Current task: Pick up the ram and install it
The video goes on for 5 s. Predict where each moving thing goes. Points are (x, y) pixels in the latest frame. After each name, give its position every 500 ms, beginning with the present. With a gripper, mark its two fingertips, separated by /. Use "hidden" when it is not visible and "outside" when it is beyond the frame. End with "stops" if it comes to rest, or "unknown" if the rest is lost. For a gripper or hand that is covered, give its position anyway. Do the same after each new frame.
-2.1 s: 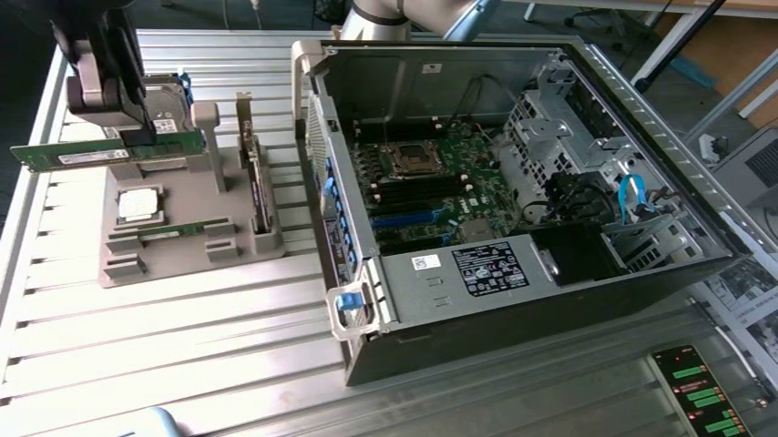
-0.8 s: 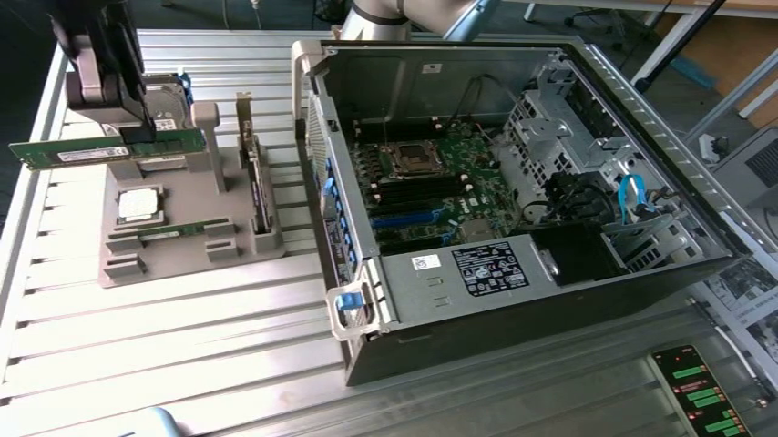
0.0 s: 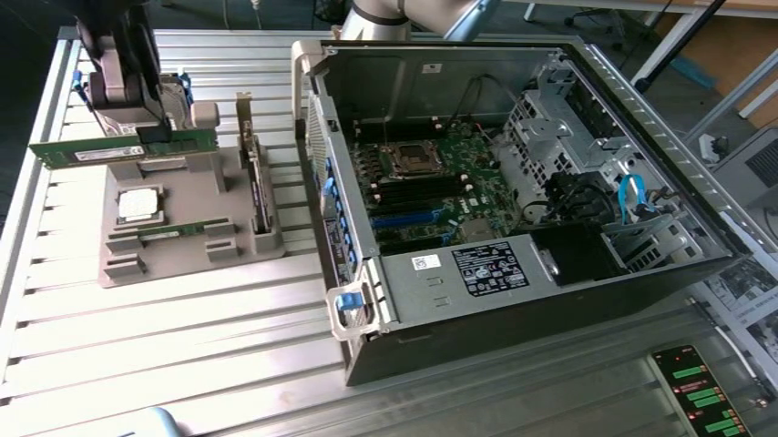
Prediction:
green RAM stick: (124, 148) (139, 148) (153, 148) (164, 147) (176, 146) (189, 146) (201, 146) (212, 146) (223, 145) (235, 145) (246, 145)
gripper: (161, 132)/(161, 134) (173, 132)/(173, 133) (186, 132)/(187, 133) (198, 132)/(198, 133) (209, 131)/(209, 133) (221, 131)/(221, 133) (232, 131)/(233, 133) (244, 131)/(244, 132) (255, 131)/(255, 132) (266, 130)/(266, 132) (277, 130)/(278, 132)

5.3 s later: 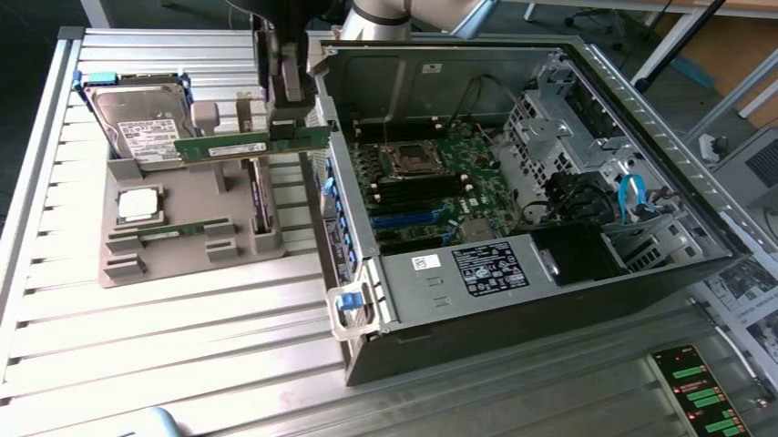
green RAM stick: (253, 144) (267, 144) (278, 144) (291, 143) (303, 143) (316, 143) (332, 143) (350, 143) (364, 143) (376, 142) (389, 141)
gripper: (284, 130)/(285, 132) (296, 130)/(296, 131) (307, 130)/(307, 131) (319, 130)/(319, 131) (331, 129)/(332, 131) (344, 129)/(345, 131) (360, 129)/(361, 131) (374, 129)/(374, 131) (391, 129)/(392, 130) (404, 129)/(405, 130) (416, 129)/(417, 130)

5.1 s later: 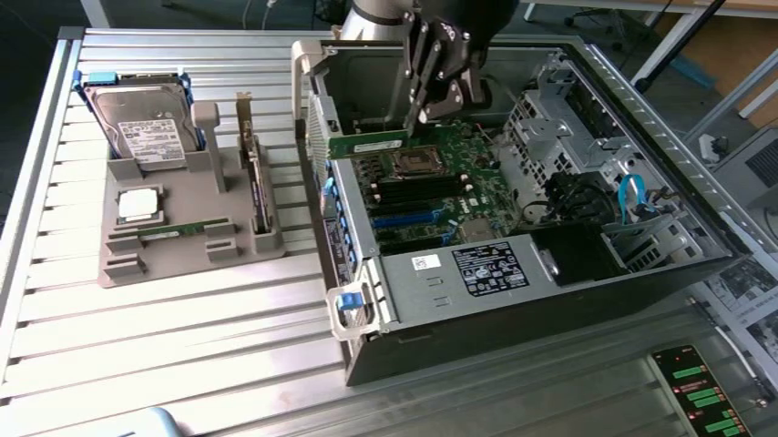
green RAM stick: (391, 141) (402, 141) (414, 141) (425, 141) (436, 140) (447, 140) (458, 140) (462, 139) (463, 139) stops
gripper: (418, 129)/(419, 130) (430, 128)/(431, 130) (440, 128)/(441, 129) (450, 128)/(451, 129) (461, 128)/(461, 129) (471, 127)/(472, 128) (482, 127)/(483, 128) (486, 127)/(487, 128) (486, 127)/(487, 128) (485, 130)/(486, 131) (483, 135)/(483, 136)

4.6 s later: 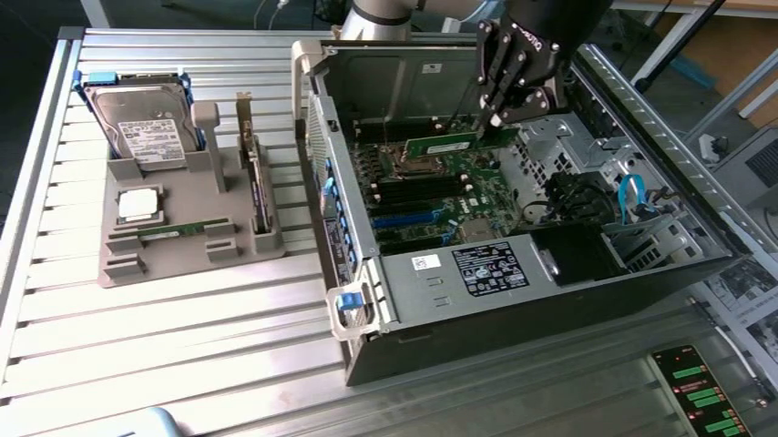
green RAM stick: (462, 142) (460, 146) (458, 149) (456, 145) (454, 141) (451, 136) (448, 133) stops
gripper: (485, 131)/(485, 132) (482, 136)/(483, 137) (481, 138)/(482, 139) (481, 138)/(482, 139) (478, 134)/(479, 135) (474, 127)/(475, 128) (471, 121)/(471, 122) stops

